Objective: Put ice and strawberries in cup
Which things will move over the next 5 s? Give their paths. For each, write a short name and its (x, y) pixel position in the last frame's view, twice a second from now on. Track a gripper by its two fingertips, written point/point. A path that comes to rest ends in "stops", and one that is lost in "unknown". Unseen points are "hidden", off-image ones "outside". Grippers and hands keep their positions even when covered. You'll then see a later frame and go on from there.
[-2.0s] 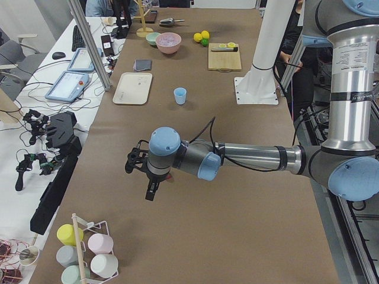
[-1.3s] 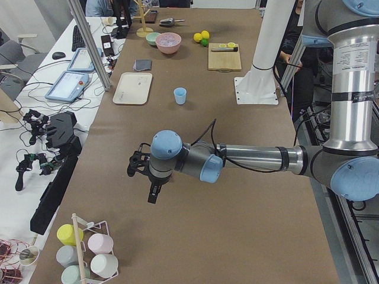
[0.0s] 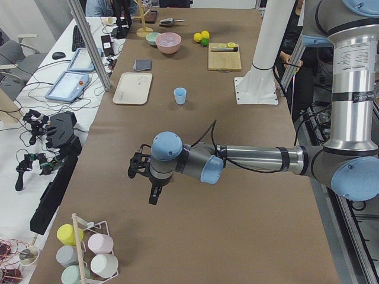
left gripper: (152, 204)/(153, 202) (152, 204)/(153, 203) (152, 205)/(153, 203) (152, 204)/(152, 202) (151, 203)/(151, 201) (150, 203)/(151, 201) (150, 203)/(150, 201) (149, 203)/(150, 201) (148, 203)/(148, 201) (146, 203)/(147, 201) (144, 204)/(144, 202)
right gripper: outside outside outside outside outside outside outside (173, 20)/(173, 19) (170, 31)/(170, 29) (168, 39)/(168, 37) (167, 42)/(167, 40)

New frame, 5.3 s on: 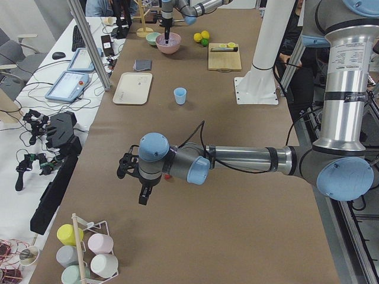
clear ice cube: (171, 45) (171, 45) (171, 45) (171, 45) (170, 45) (169, 43) (166, 40) (169, 52) (174, 66) (177, 76) (180, 83)
right gripper: (166, 44)/(166, 42) (168, 45)/(168, 43) (170, 46)/(170, 44) (170, 46)/(170, 44) (170, 45)/(170, 44) (169, 43)/(169, 41) (166, 40)/(166, 38) (169, 52)/(169, 50) (174, 66)/(174, 64) (177, 76)/(177, 74) (180, 83)/(180, 81)

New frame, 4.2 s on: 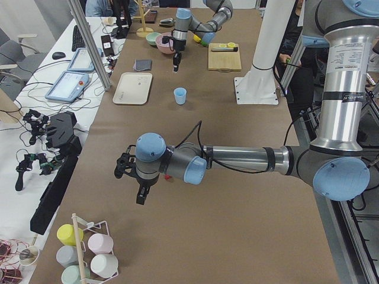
clear ice cube: (175, 72) (178, 78) (181, 85) hidden hidden hidden hidden hidden hidden hidden hidden
left gripper: (140, 204)/(140, 202) (138, 205)/(139, 203) (137, 206)/(137, 204) (136, 206)/(136, 204) (135, 206)/(136, 205) (135, 205)/(135, 204) (134, 204)/(134, 202) (132, 202)/(133, 200) stops
right gripper: (175, 72)/(175, 70) (178, 78)/(178, 77) (181, 85)/(181, 84) (181, 88)/(181, 86) (178, 84)/(178, 81) (172, 71)/(172, 68) (168, 55)/(168, 53) (163, 40)/(163, 38) (164, 36)/(164, 34) (166, 38)/(166, 37) (167, 42)/(167, 40)

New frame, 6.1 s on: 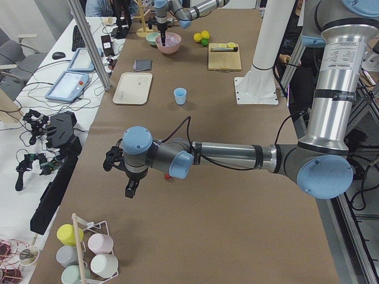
clear ice cube: (168, 46) (168, 46) (168, 46) (168, 46) (168, 43) (169, 36) (172, 43) (175, 57) (179, 70) (180, 78) (180, 85)
right gripper: (163, 46)/(163, 44) (165, 46)/(165, 44) (166, 46)/(166, 45) (167, 46)/(167, 45) (168, 44)/(168, 42) (169, 36)/(169, 35) (172, 44)/(172, 42) (175, 57)/(175, 55) (179, 70)/(179, 69) (180, 78)/(180, 76) (180, 86)/(180, 84)

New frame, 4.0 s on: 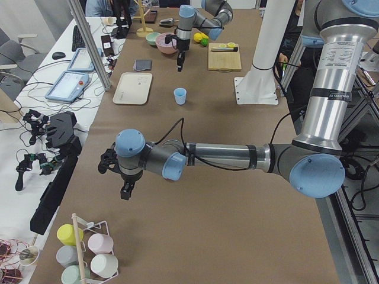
clear ice cube: (179, 71) (180, 78) (180, 86) (180, 92) hidden hidden hidden hidden hidden hidden hidden
right gripper: (179, 72)/(179, 70) (180, 79)/(180, 77) (180, 86)/(180, 84) (179, 89)/(179, 86) (173, 72)/(173, 69) (167, 54)/(167, 53) (163, 41)/(163, 39) (161, 32)/(161, 31) (159, 29)/(159, 27) (159, 30)/(159, 29) (160, 33)/(161, 32)

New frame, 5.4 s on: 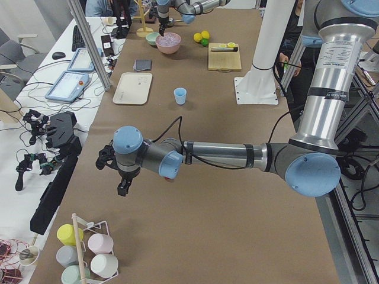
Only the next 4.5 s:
right gripper: (162, 36)/(162, 34) (163, 38)/(163, 37) (165, 39)/(165, 37) (166, 40)/(166, 38) (166, 40)/(166, 38) (167, 40)/(167, 39) (168, 40)/(168, 39) (168, 40)/(168, 39) (169, 39)/(169, 38) (169, 34)/(169, 33)

